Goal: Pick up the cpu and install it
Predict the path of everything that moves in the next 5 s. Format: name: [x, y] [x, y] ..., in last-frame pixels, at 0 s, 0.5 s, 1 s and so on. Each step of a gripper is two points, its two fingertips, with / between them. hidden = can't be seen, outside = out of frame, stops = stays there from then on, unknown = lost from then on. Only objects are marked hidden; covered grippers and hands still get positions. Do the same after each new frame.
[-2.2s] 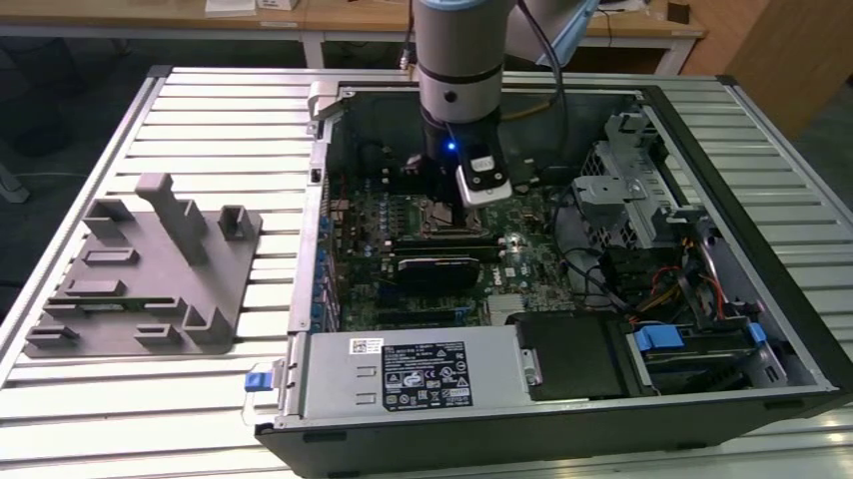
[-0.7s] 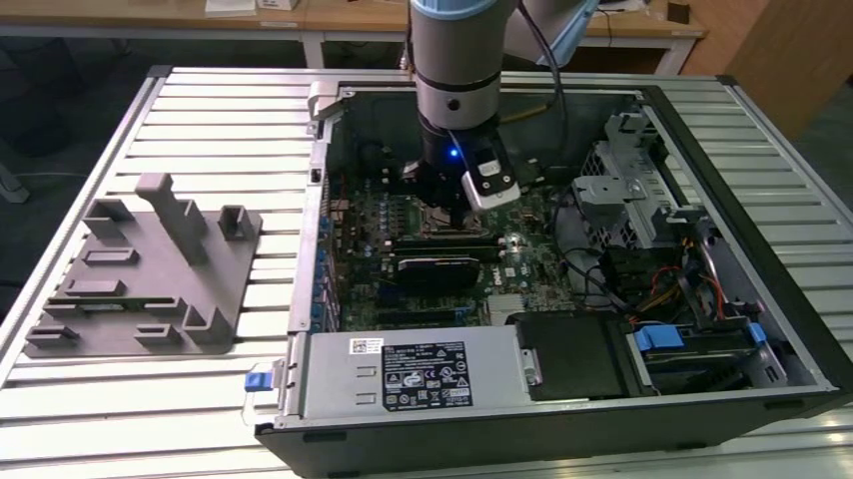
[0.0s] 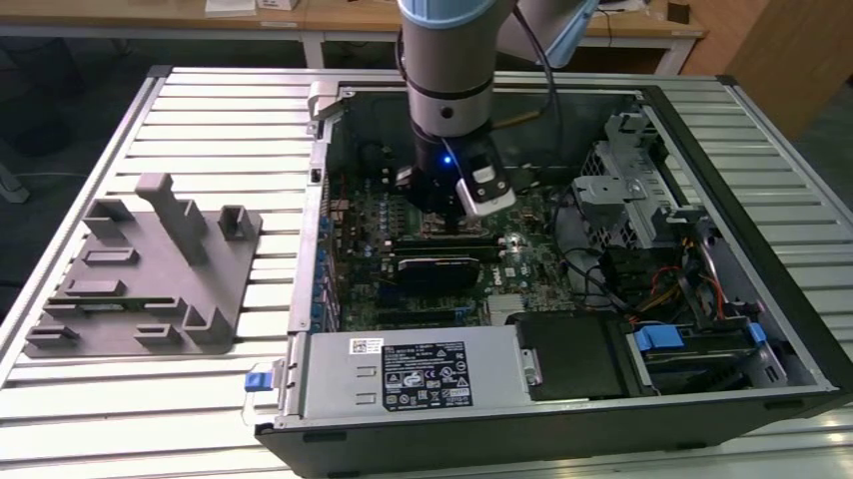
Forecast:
gripper: [450, 230]/[449, 230] [447, 230]/[446, 230] [443, 230]/[443, 230] [438, 231]/[438, 231] [433, 234]/[432, 234] [432, 235]/[432, 235] [429, 234]/[429, 234] [424, 234]/[424, 234] stops

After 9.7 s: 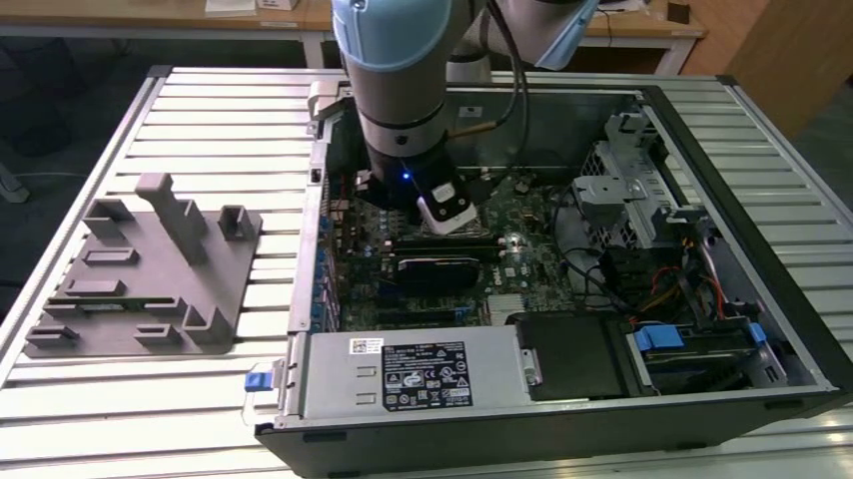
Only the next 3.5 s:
gripper: [415, 218]/[414, 218] [415, 213]/[415, 213] [422, 214]/[422, 214] [435, 213]/[435, 213] [445, 211]/[444, 211] [449, 206]/[449, 206] [454, 204]/[454, 204] [456, 204]/[455, 204]

